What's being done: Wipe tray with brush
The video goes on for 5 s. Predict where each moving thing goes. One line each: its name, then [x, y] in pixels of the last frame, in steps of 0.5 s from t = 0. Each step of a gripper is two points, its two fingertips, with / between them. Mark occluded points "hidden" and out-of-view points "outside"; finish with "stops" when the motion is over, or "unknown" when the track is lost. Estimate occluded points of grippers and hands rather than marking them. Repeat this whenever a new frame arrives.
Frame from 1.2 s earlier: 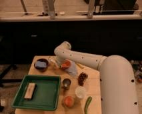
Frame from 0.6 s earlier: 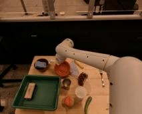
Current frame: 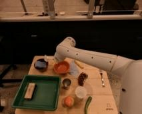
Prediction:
white dish brush: [54, 60] [54, 60] [55, 61] [55, 62] [55, 62] [55, 64] [54, 66] [53, 69] [54, 73] [55, 76] [55, 79]
robot's right gripper: [56, 61]/[57, 61] [57, 62]/[57, 61] [60, 64]/[60, 63] [60, 66]/[60, 65] [60, 66]/[60, 65] [60, 66]/[60, 66] [59, 69]/[59, 68] [59, 72]/[59, 71] [60, 76]/[61, 75] [62, 80]/[63, 79] [62, 82]/[63, 81]

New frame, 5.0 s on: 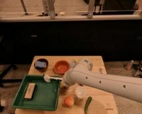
white dish brush: [55, 79] [55, 79] [56, 83] [56, 88] [54, 91] [50, 93] [51, 91] [53, 90] [56, 89] [58, 89] [60, 89]
robot's right gripper: [62, 82]/[63, 81] [62, 82]/[63, 81] [62, 85]/[63, 84] [62, 89]/[63, 88] [61, 92]/[61, 91] [55, 93]/[56, 92] [61, 98]/[61, 97] [65, 91]/[66, 90] [57, 92]/[58, 91] [58, 97]/[58, 96] [69, 94]/[69, 93]

